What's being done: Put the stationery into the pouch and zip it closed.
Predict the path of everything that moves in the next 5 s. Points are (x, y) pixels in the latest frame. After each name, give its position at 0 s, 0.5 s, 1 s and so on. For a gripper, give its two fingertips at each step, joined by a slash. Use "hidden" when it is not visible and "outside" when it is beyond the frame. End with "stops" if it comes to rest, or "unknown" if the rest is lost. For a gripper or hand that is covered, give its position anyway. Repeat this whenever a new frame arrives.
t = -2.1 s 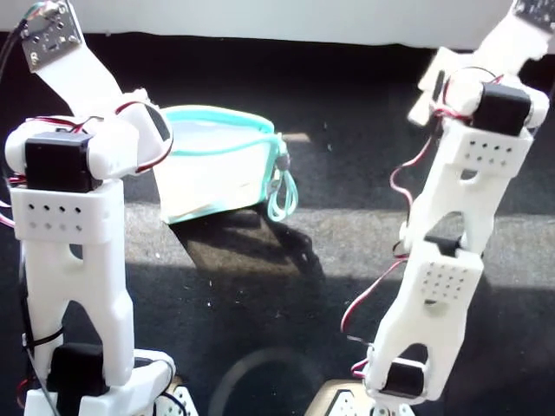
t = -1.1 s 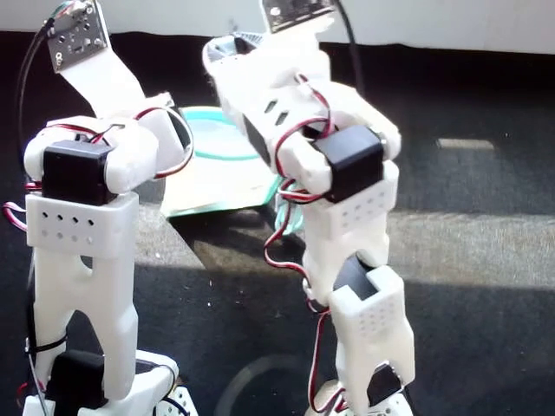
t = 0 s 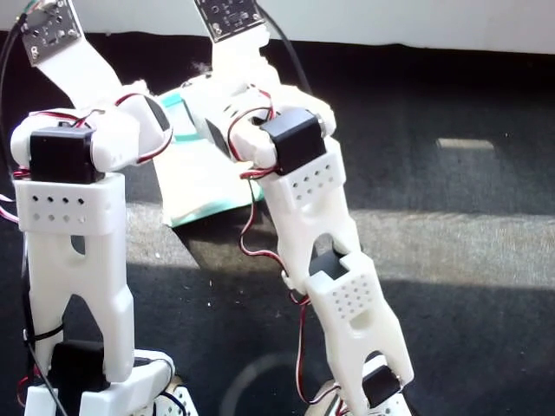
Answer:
white mesh pouch with teal zipper: (209, 153) (211, 154) (213, 155) (213, 155) (213, 155) (212, 154) (210, 153) (212, 153) (213, 154) (206, 148) (196, 145)
left gripper: (148, 120)/(156, 114) (148, 122)/(156, 116) (147, 123)/(155, 117) (147, 123)/(155, 117) (147, 123)/(155, 117) (147, 123)/(155, 117) (147, 123)/(155, 117) (147, 123)/(155, 117) (146, 122)/(155, 118) (145, 113)/(154, 114) (134, 108)/(144, 110)
right gripper: (186, 105)/(211, 94) (209, 76)/(224, 70) (294, 23)/(304, 20) (310, 95)/(321, 91) (284, 161)/(300, 157) (280, 156)/(294, 152) (276, 151)/(287, 147) (278, 136)/(290, 132) (292, 140)/(307, 135) (299, 159)/(315, 152) (278, 173)/(294, 166)

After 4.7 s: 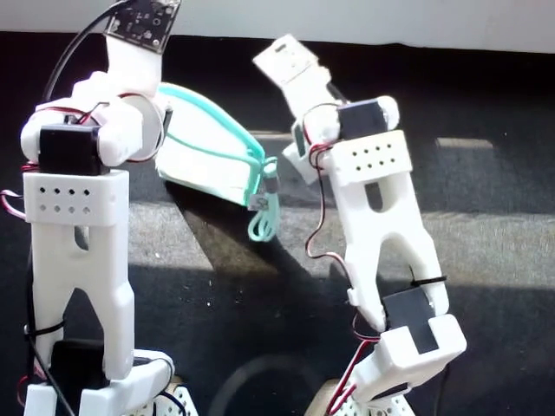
white mesh pouch with teal zipper: (203, 146) (192, 144) (187, 145) (182, 145) (179, 145) (181, 144) (181, 146) (184, 146) (190, 149) stops
left gripper: (144, 108)/(154, 111) (127, 108)/(137, 110) (123, 108)/(132, 110) (118, 108)/(128, 110) (116, 108)/(125, 110) (117, 108)/(127, 110) (117, 108)/(127, 110) (119, 108)/(128, 110) (127, 113)/(136, 115) stops
right gripper: (300, 167)/(317, 160) (264, 177)/(279, 170) (251, 183)/(265, 176) (238, 190)/(251, 182) (230, 193)/(243, 184) (233, 188)/(243, 180) (242, 178)/(251, 171) (247, 155)/(254, 149) (241, 134)/(247, 127) (239, 142)/(246, 135) (246, 166)/(254, 159)

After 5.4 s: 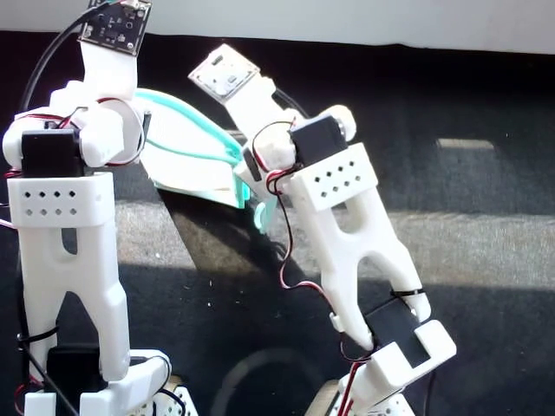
left gripper: (127, 113)/(136, 115) (124, 112)/(134, 115) (122, 112)/(131, 115) (121, 112)/(130, 114) (121, 112)/(130, 114) (121, 112)/(130, 114) (118, 112)/(128, 114) (114, 110)/(124, 113) (113, 110)/(122, 113) (116, 111)/(126, 114) (117, 115)/(126, 118)
right gripper: (251, 174)/(260, 167) (250, 176)/(262, 168) (249, 177)/(264, 169) (243, 183)/(259, 174) (241, 186)/(255, 177) (251, 176)/(261, 170) (245, 171)/(254, 165) (240, 158)/(247, 152) (233, 146)/(241, 139) (226, 143)/(233, 136) (200, 166)/(207, 159)

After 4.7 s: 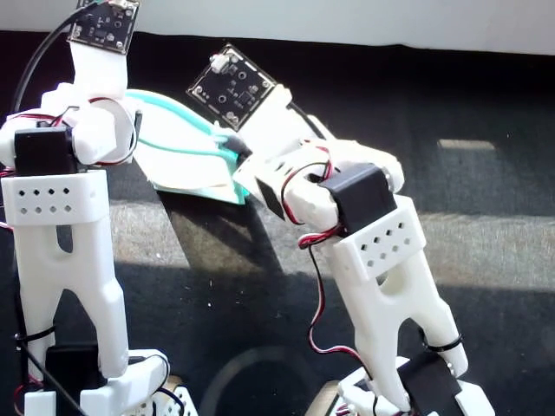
right gripper: (224, 142)/(230, 136) (185, 182)/(192, 175) (205, 164)/(214, 156) (223, 145)/(236, 136) (226, 152)/(247, 142) (234, 155)/(252, 146) (243, 157)/(257, 150) (249, 159)/(259, 153) (252, 161)/(260, 155) (261, 155)/(269, 150) (265, 134)/(272, 128)

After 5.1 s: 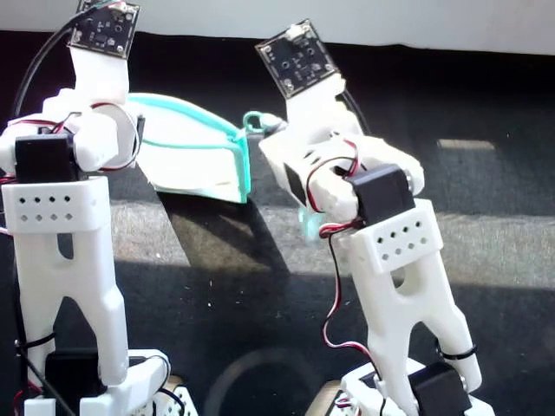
white mesh pouch with teal zipper: (190, 149) (204, 162) (256, 149) (258, 114) (261, 117) (269, 132) (279, 112) (272, 114) (258, 125) (247, 123) (261, 120)
left gripper: (119, 115)/(133, 116) (122, 104)/(159, 100) (170, 152)/(217, 167) (205, 151)/(249, 164) (230, 137)/(270, 149) (255, 125)/(291, 135) (257, 112)/(297, 120) (257, 110)/(298, 116) (256, 106)/(293, 114) (248, 95)/(280, 109) (256, 96)/(275, 105)
right gripper: (265, 128)/(271, 122) (276, 117)/(283, 110) (283, 79)/(290, 72) (291, 55)/(298, 48) (288, 53)/(296, 46) (282, 56)/(290, 49) (292, 53)/(299, 46) (293, 51)/(301, 45) (282, 55)/(290, 48) (272, 58)/(280, 51) (268, 62)/(276, 55)

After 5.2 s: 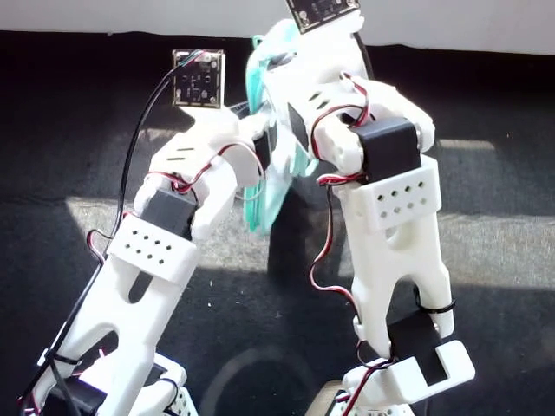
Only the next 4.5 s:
white mesh pouch with teal zipper: (273, 126) (272, 113) (252, 143) (231, 174) (207, 193) (197, 203) (190, 207) (189, 211) (191, 212) (181, 197)
left gripper: (263, 99)/(274, 104) (259, 88)/(271, 95) (241, 107)/(254, 112) (223, 125)/(237, 128) (204, 127)/(218, 130) (196, 127)/(210, 131) (187, 129)/(201, 133) (185, 132)/(199, 135) (186, 133)/(200, 136) (167, 123)/(182, 126)
right gripper: (267, 64)/(275, 57) (278, 56)/(286, 49) (276, 53)/(283, 46) (273, 50)/(281, 43) (262, 58)/(270, 51) (256, 63)/(264, 57) (249, 68)/(257, 61) (246, 73)/(254, 66) (246, 77)/(254, 70) (300, 72)/(311, 66)

